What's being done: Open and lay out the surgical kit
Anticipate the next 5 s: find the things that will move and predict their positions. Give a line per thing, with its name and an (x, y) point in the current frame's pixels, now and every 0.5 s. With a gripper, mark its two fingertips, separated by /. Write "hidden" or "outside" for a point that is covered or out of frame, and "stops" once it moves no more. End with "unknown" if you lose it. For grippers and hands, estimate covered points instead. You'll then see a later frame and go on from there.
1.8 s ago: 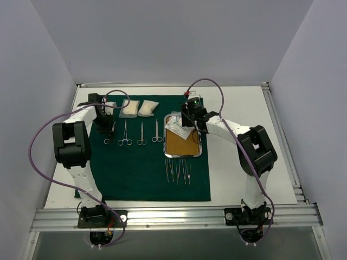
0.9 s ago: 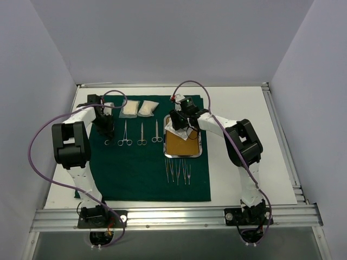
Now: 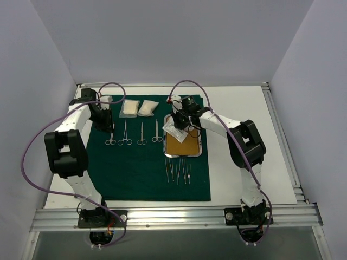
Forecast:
long flat sealed pouch: (176, 131) (176, 129) (136, 148) (130, 156) (124, 164) stops
robot's left gripper: (110, 132)/(113, 132) (114, 129)/(116, 129) (105, 127)/(107, 127) (96, 129)/(99, 130) (96, 130)/(99, 130) (97, 130)/(101, 130) (101, 130)/(104, 130) stops
robot's right gripper: (175, 127)/(176, 126) (175, 124)/(176, 123) (135, 143)/(136, 141) (126, 164)/(126, 163) (122, 162)/(124, 158) (137, 137)/(145, 130) (191, 116)/(198, 117) (188, 120)/(194, 120) (190, 118)/(192, 118) (184, 119)/(191, 118) (182, 121)/(189, 119)

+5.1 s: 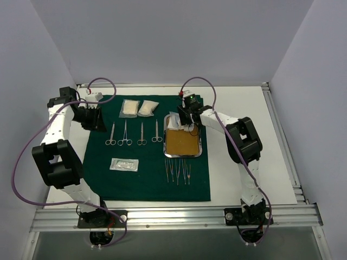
clear bag of cotton: (181, 120) (181, 119) (181, 117) (171, 115) (164, 114) (163, 113) (163, 113) (163, 113) (163, 111) (163, 110) (162, 108)
robot's left gripper: (103, 130)/(106, 131) (103, 130)/(106, 131) (104, 131)/(107, 132) (107, 131)/(110, 131) (119, 118)/(123, 119) (123, 112)/(128, 113) (123, 114)/(128, 115) (120, 111)/(126, 111) (120, 114)/(125, 114) (119, 114)/(124, 114) (112, 114)/(117, 114)
robot's right gripper: (182, 122)/(189, 120) (184, 121)/(187, 120) (186, 116)/(188, 116) (173, 97)/(174, 96) (165, 106)/(167, 102) (174, 97)/(180, 95) (173, 105)/(180, 106) (172, 109)/(178, 110) (171, 109)/(175, 109) (169, 104)/(170, 104) (168, 102)/(169, 102)

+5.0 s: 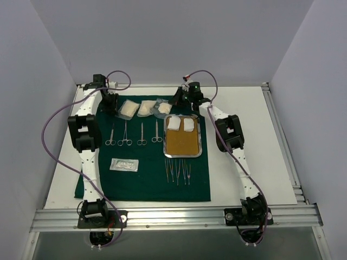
robot's left gripper: (112, 114)/(117, 114) (116, 114)/(121, 114) (117, 109)/(122, 109) (116, 106)/(122, 107) (118, 108)/(122, 107) (117, 110)/(120, 109) (113, 104)/(118, 103) (100, 110)/(106, 111) (100, 136)/(105, 138) (102, 135)/(107, 136) (103, 134)/(109, 135)
robot's right gripper: (168, 102)/(169, 102) (166, 99)/(169, 99) (167, 95)/(172, 95) (150, 100)/(155, 100) (150, 103)/(153, 103) (149, 103)/(153, 103) (155, 93)/(164, 92) (182, 102)/(192, 101) (180, 125)/(186, 125) (178, 124)/(184, 125) (175, 121)/(181, 122)

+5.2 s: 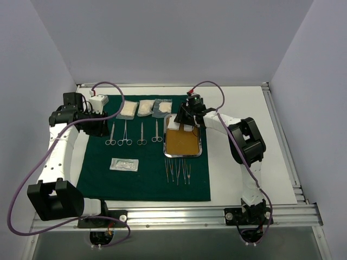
larger white gauze pad: (173, 123) (173, 123) (173, 123) (171, 122) (171, 118) (148, 143) (134, 173) (132, 182) stops
robot's left gripper: (103, 132)/(109, 134) (104, 131)/(109, 133) (104, 130)/(109, 131) (104, 129)/(109, 131) (104, 130)/(109, 131) (101, 131)/(106, 133) (97, 133)/(103, 135) (97, 132)/(103, 134) (98, 132)/(103, 134) (99, 130)/(104, 132) (99, 125)/(105, 127)
robot's right gripper: (175, 121)/(181, 122) (175, 124)/(181, 125) (173, 123)/(177, 124) (174, 123)/(175, 124) (174, 118)/(175, 118) (152, 136)/(154, 136) (134, 181)/(135, 181) (137, 180)/(139, 181) (135, 177)/(147, 178) (168, 129)/(174, 129) (190, 119)/(196, 119)

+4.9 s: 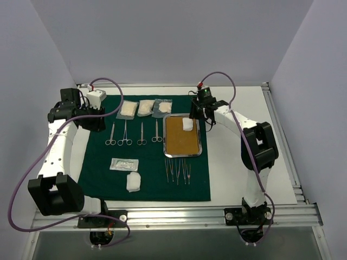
smaller white gauze pad: (188, 125) (188, 125) (187, 124) (184, 122) (175, 126) (146, 184) (147, 184) stops
robot's left gripper: (99, 126)/(105, 128) (103, 129)/(108, 130) (104, 131)/(109, 132) (104, 130)/(110, 131) (101, 129)/(107, 130) (96, 133)/(102, 134) (93, 135)/(99, 136) (94, 136)/(100, 137) (94, 137)/(100, 139) (95, 140)/(100, 142) (79, 141)/(85, 141)
robot's right gripper: (190, 117)/(196, 117) (190, 121)/(196, 122) (186, 121)/(192, 122) (187, 123)/(188, 123) (174, 121)/(176, 121) (149, 180)/(150, 180) (151, 178)/(153, 178) (149, 176)/(154, 178) (145, 172)/(162, 175) (207, 112)/(226, 120) (256, 125)/(273, 138)

